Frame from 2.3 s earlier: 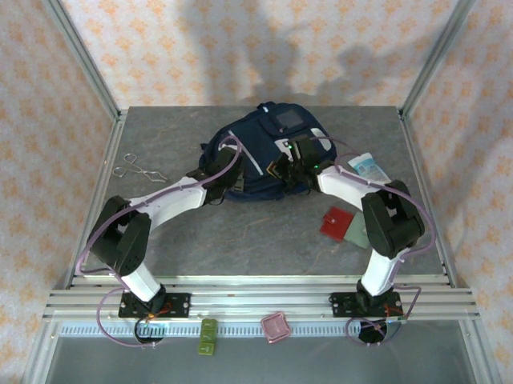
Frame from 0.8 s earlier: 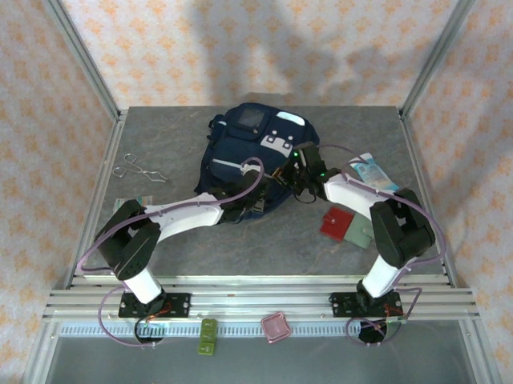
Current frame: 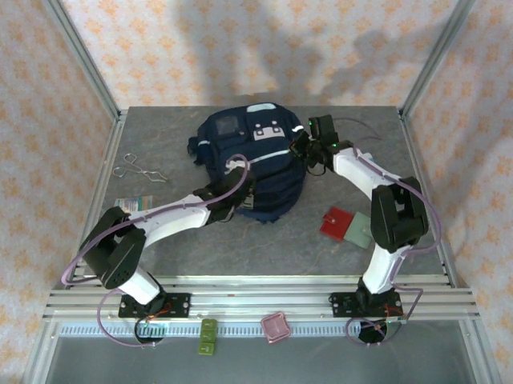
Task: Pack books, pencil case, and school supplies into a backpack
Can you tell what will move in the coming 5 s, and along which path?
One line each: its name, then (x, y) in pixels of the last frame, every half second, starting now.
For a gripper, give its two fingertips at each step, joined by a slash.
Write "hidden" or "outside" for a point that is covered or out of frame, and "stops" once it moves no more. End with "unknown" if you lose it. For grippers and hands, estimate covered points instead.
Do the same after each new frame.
red wallet: (337, 223) (337, 223) (337, 223) (337, 223) (337, 223) (337, 223) (334, 222) (328, 219) (322, 216) stops
left gripper: (252, 198)/(252, 202) (263, 199)/(262, 202) (248, 193)/(248, 196) (233, 187)/(233, 191) (236, 184)/(236, 188) (254, 184)/(253, 187) (260, 179)/(259, 182) (259, 174)/(258, 178) (259, 170)/(258, 173) stops
right gripper: (290, 146)/(292, 149) (283, 163)/(284, 167) (277, 167)/(279, 170) (271, 171)/(273, 174) (269, 164)/(271, 167) (267, 155)/(269, 158) (274, 163)/(276, 167) (288, 184)/(291, 190) (302, 205)/(306, 213) (312, 208)/(317, 218) (318, 213)/(321, 222)

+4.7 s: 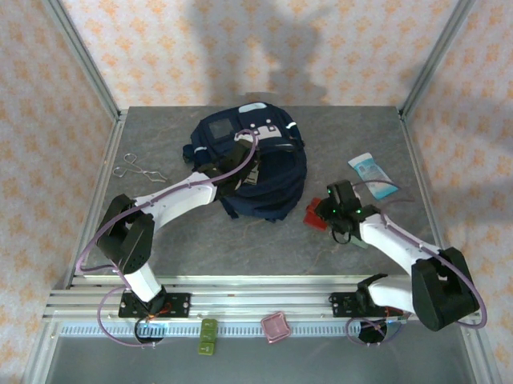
red wallet: (320, 214) (320, 212) (306, 186) (286, 165) (263, 165) (256, 166) stops
pale green wallet: (361, 230) (361, 230) (361, 230) (361, 230) (361, 230) (361, 230) (361, 230) (353, 227) (344, 225) stops
left gripper: (259, 170)/(258, 173) (260, 167)/(259, 170) (260, 164)/(259, 167) (261, 161)/(260, 164) (261, 160)/(260, 163) (261, 159)/(261, 163) (262, 161)/(261, 164) stops
right gripper: (316, 208)/(321, 218) (320, 216)/(321, 223) (309, 193)/(311, 198) (292, 174)/(293, 177) (269, 171)/(271, 176) (270, 175)/(273, 183) (312, 197)/(319, 210) (329, 205)/(338, 220) (325, 207)/(334, 222) (335, 224)/(343, 238) (339, 226)/(343, 234)

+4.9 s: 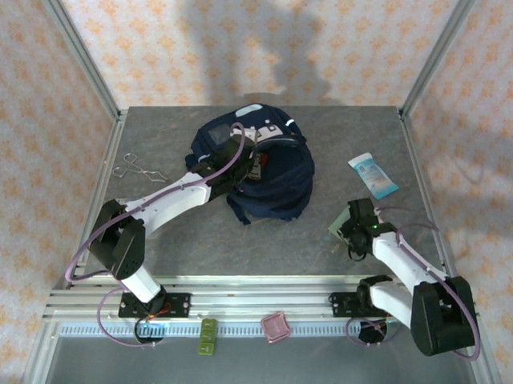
pale green wallet: (346, 225) (343, 213) (328, 171) (287, 164) (279, 155) (277, 153) (278, 154) hidden hidden hidden hidden
left gripper: (261, 164)/(261, 167) (261, 164)/(261, 167) (261, 164)/(261, 167) (262, 162)/(261, 165) (263, 162)/(262, 165) (264, 162)/(264, 166) (275, 166)/(271, 182) (264, 164)/(262, 180) (256, 161)/(256, 175) stops
right gripper: (340, 228)/(344, 237) (337, 218)/(339, 222) (331, 185)/(333, 188) (294, 173)/(296, 176) (285, 164)/(287, 169) (283, 160)/(287, 169) (294, 178)/(303, 190) (292, 185)/(299, 195) (293, 186)/(299, 196) (286, 187)/(291, 195) (274, 187)/(278, 194)

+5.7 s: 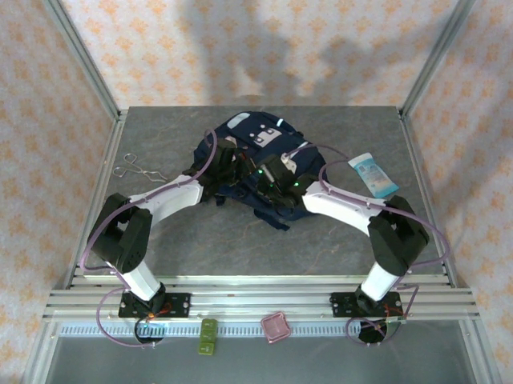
left gripper: (251, 166)/(252, 170) (251, 166)/(252, 170) (252, 166)/(252, 170) (252, 166)/(252, 170) (251, 166)/(252, 169) (247, 150)/(248, 153) (245, 156)/(246, 159) (244, 169)/(245, 172) (243, 175)/(243, 180) (237, 160)/(234, 170) (230, 161)/(226, 177)
right gripper: (257, 188)/(260, 193) (257, 194)/(260, 197) (258, 198)/(261, 202) (261, 202)/(264, 206) (278, 204)/(281, 207) (258, 205)/(261, 208) (255, 204)/(257, 207) (257, 202)/(260, 205) (259, 202)/(261, 205) (253, 208)/(255, 211) (246, 209)/(248, 212)

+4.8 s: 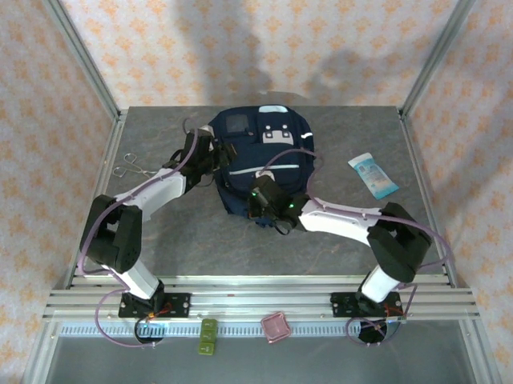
left gripper: (234, 150)/(228, 164) (231, 169)/(226, 186) (238, 178)/(228, 194) (242, 180)/(234, 193) (240, 181)/(235, 190) (239, 183)/(237, 187) (233, 176)/(232, 180) (223, 162)/(222, 166) (229, 169)/(224, 181) (239, 184)/(235, 193) (242, 184)/(240, 189)
right gripper: (249, 212)/(252, 215) (246, 205)/(248, 209) (251, 201)/(253, 204) (254, 199)/(256, 202) (256, 198)/(258, 201) (257, 197)/(260, 200) (270, 194)/(273, 197) (261, 204)/(263, 207) (248, 211)/(250, 214) (247, 210)/(249, 214) (253, 205)/(256, 209)

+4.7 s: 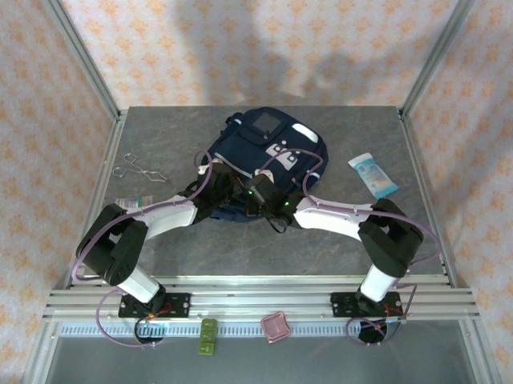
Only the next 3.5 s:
navy backpack: (261, 165) (263, 163) (264, 162) (267, 154) (268, 149) stops
left gripper: (241, 187)/(240, 193) (242, 182)/(241, 187) (243, 178)/(242, 182) (235, 156)/(234, 165) (219, 141)/(218, 155) (175, 160)/(192, 164) (135, 189)/(176, 176) (135, 189)/(174, 176)
right gripper: (247, 210)/(249, 214) (258, 202)/(260, 205) (269, 194)/(271, 197) (269, 178)/(271, 182) (290, 158)/(304, 164) (340, 154)/(372, 171) (365, 175)/(400, 201) (365, 181)/(399, 204)

